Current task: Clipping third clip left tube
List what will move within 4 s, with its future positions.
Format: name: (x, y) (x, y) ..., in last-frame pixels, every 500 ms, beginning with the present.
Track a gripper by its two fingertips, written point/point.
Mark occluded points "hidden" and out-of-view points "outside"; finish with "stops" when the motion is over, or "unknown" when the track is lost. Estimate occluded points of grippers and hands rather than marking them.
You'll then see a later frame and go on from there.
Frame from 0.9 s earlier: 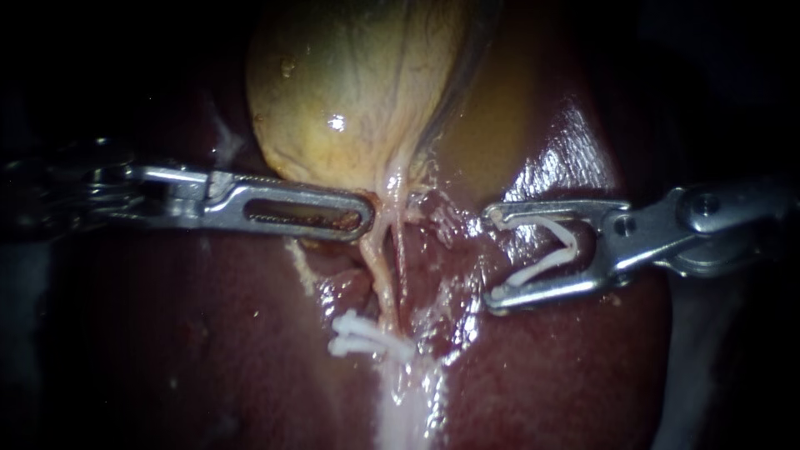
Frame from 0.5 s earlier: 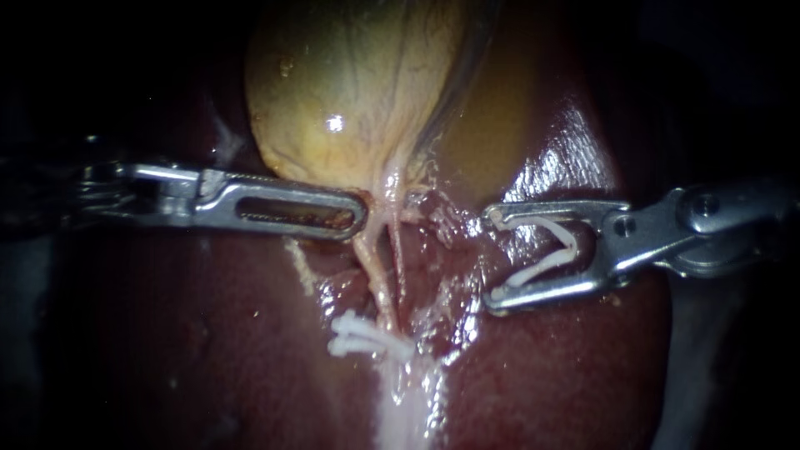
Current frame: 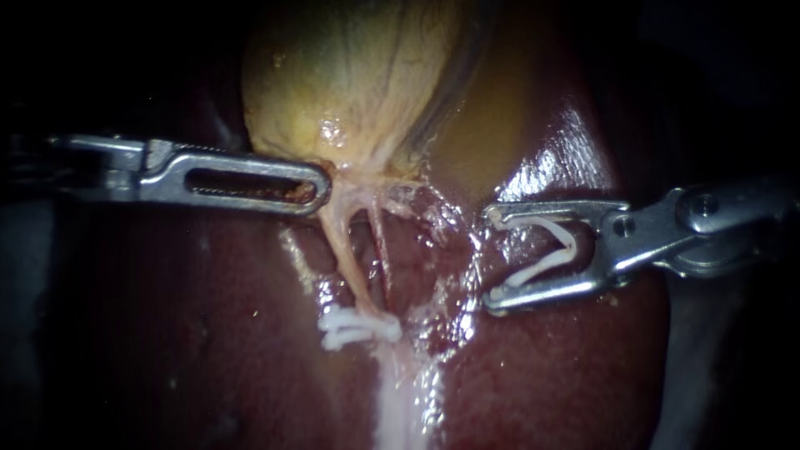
white surgical clip: (538, 252) (514, 256) (483, 261) (441, 266) (399, 272) (365, 277) (337, 284) (329, 274) (321, 265)
tan duct with white clips: (351, 269) (348, 267) (346, 266) (346, 267) (345, 267) (342, 268) (337, 269) stops
right gripper: (486, 215)/(486, 301) (463, 217)/(460, 305) (434, 221)/(427, 309) (399, 227)/(383, 314) (363, 234)/(338, 318) (334, 240)/(305, 322) (309, 245)/(281, 324) (302, 238)/(274, 312) (295, 240)/(265, 298)

